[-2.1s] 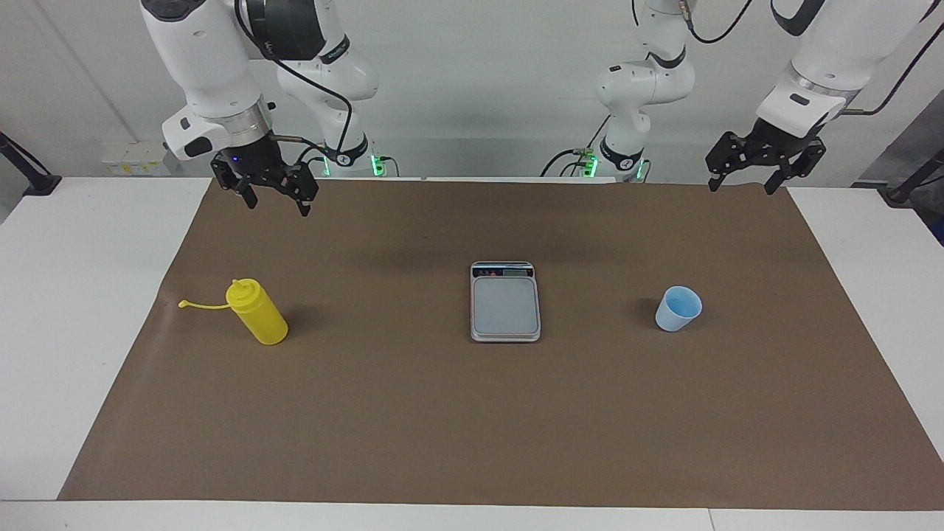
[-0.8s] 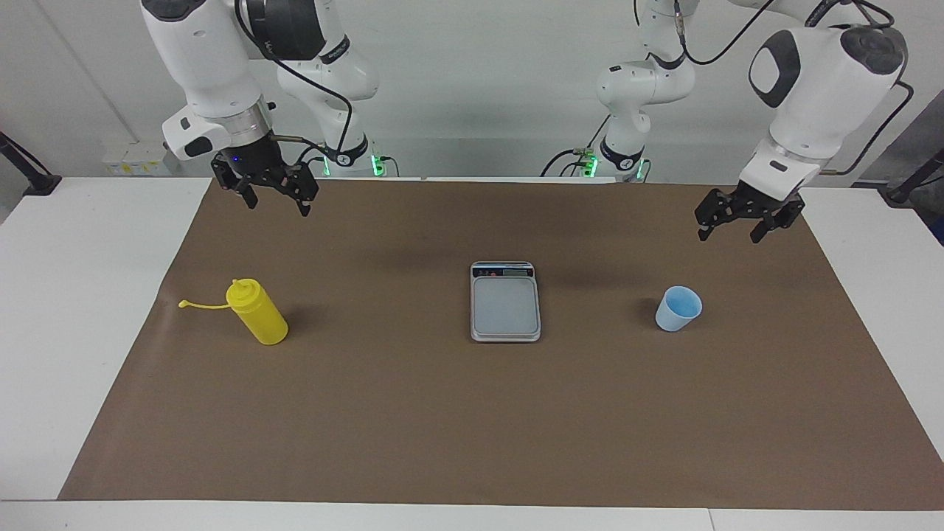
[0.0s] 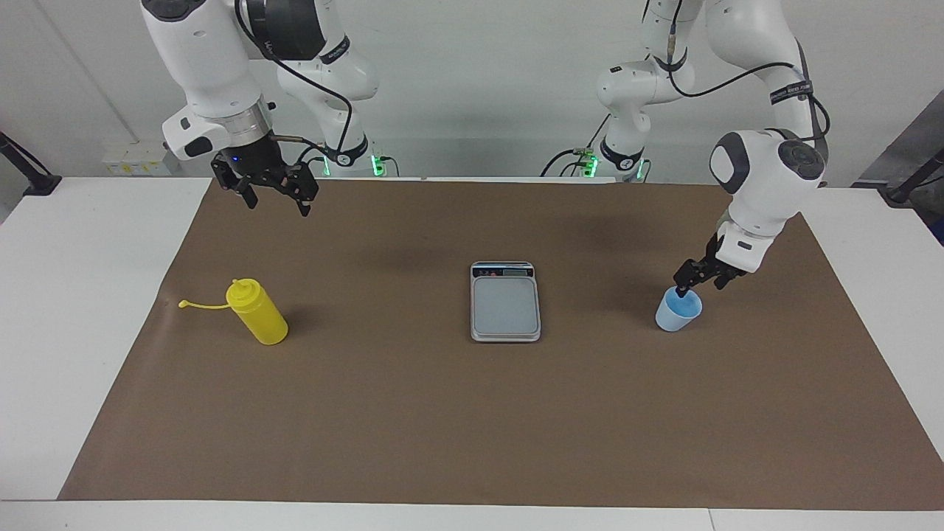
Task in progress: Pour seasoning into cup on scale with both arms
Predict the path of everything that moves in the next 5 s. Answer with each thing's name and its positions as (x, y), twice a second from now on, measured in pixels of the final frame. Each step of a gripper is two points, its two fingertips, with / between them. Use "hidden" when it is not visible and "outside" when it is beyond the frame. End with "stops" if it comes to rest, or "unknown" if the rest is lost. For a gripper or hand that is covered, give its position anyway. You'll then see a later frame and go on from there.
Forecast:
blue plastic cup: (679, 308) (679, 308) (679, 308) (680, 298) (614, 282) (536, 285) (507, 296) stops
robot's left gripper: (684, 295)/(719, 287) (676, 306)/(710, 297) (684, 308)/(695, 305) (701, 299)/(702, 299) (635, 282)/(636, 282) (534, 281)/(535, 281) (523, 298)/(524, 297) (522, 301)/(523, 301) (530, 299)/(555, 296) (619, 271)/(666, 269) (688, 234)/(739, 235)

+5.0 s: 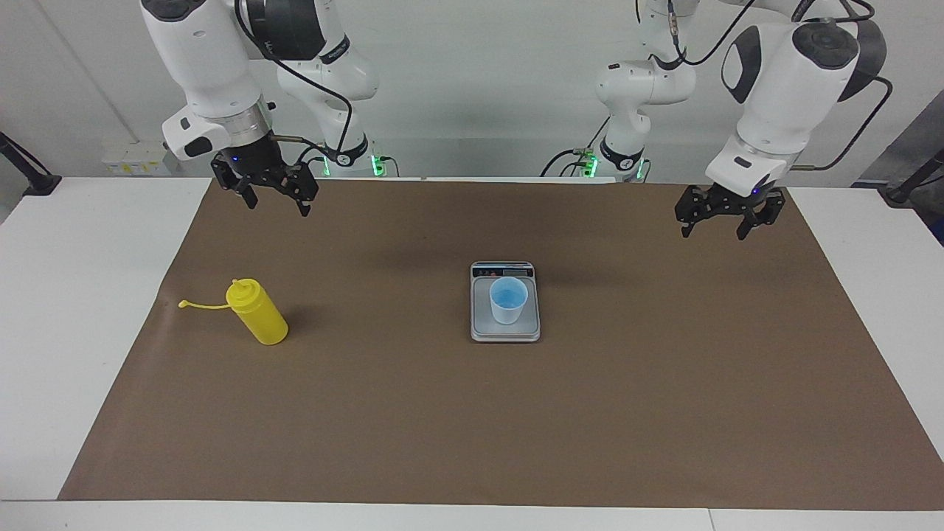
robot's left gripper: (689, 234)/(740, 235) (713, 204)/(766, 206) (713, 198)/(765, 201) stops
robot's right gripper: (256, 204)/(304, 211) (256, 204)/(304, 211) (256, 204)/(304, 211) (256, 204)/(304, 211) (256, 204)/(304, 211) (236, 207)/(282, 217) (164, 250)/(197, 272) (119, 294)/(143, 321) (173, 326)/(189, 354) (195, 306)/(207, 335) (221, 303)/(225, 337)

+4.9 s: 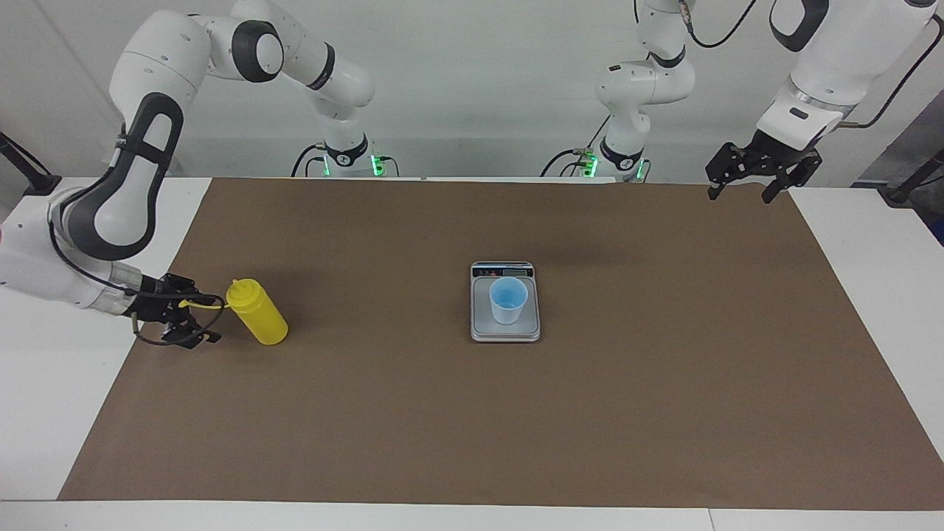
yellow squeeze bottle: (257, 311) (257, 311) (258, 311) (259, 307) (258, 305) (286, 301) (339, 300) (396, 295) (429, 294) (442, 308) (454, 323)
robot's right gripper: (211, 304)/(217, 337) (238, 298)/(238, 335) (256, 291)/(253, 329) (265, 289)/(260, 322) (262, 293)/(257, 319) (289, 291)/(286, 313) (342, 289)/(341, 311) (394, 285)/(398, 305) (428, 282)/(435, 300) (444, 305)/(455, 321) (453, 315)/(467, 330)

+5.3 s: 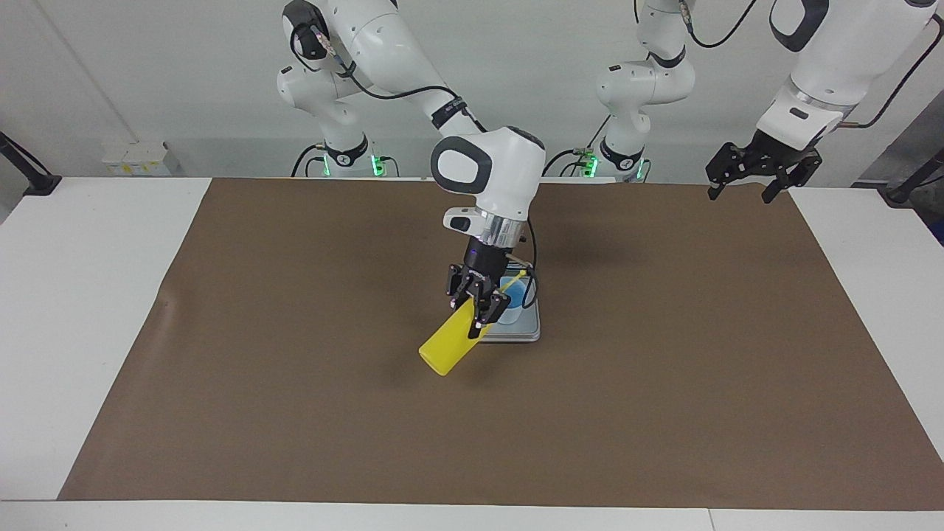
yellow squeeze bottle: (462, 332) (464, 338) (464, 342) (464, 343) (467, 343) (474, 337) (469, 325) (452, 303) (417, 277) (356, 280) (294, 285)
robot's right gripper: (456, 324)/(472, 337) (461, 331)/(478, 342) (458, 335)/(477, 345) (459, 336)/(480, 345) (462, 338)/(483, 345) (468, 335)/(490, 342) (465, 317)/(483, 326) (453, 294)/(459, 307) (423, 269)/(417, 285) (363, 274)/(350, 293) (295, 273)/(285, 292)

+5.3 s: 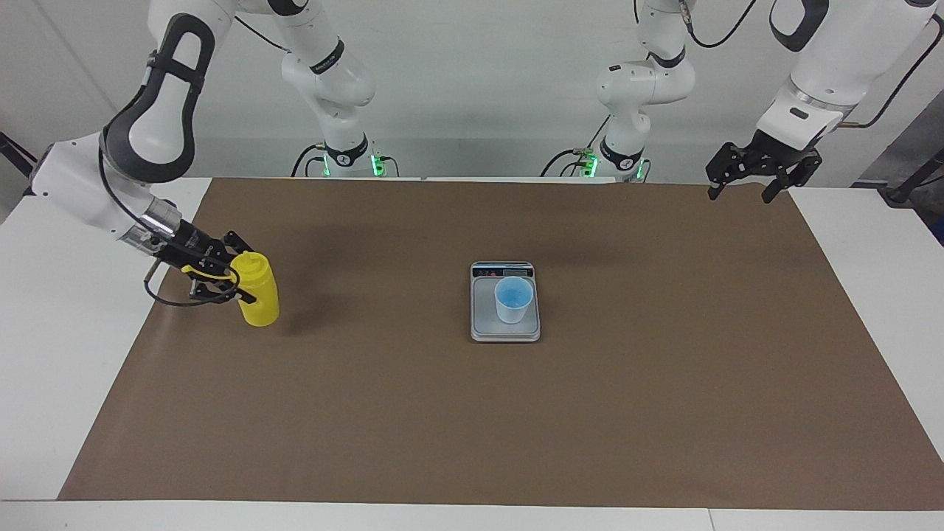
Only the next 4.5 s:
robot's right gripper: (263, 281)/(255, 300) (261, 292)/(254, 310) (259, 281)/(244, 315) (231, 281)/(214, 313) (173, 277)/(170, 302) (157, 256)/(174, 275) (226, 241)/(268, 252) (274, 219)/(322, 224) (278, 203)/(328, 206) (273, 210)/(323, 211)

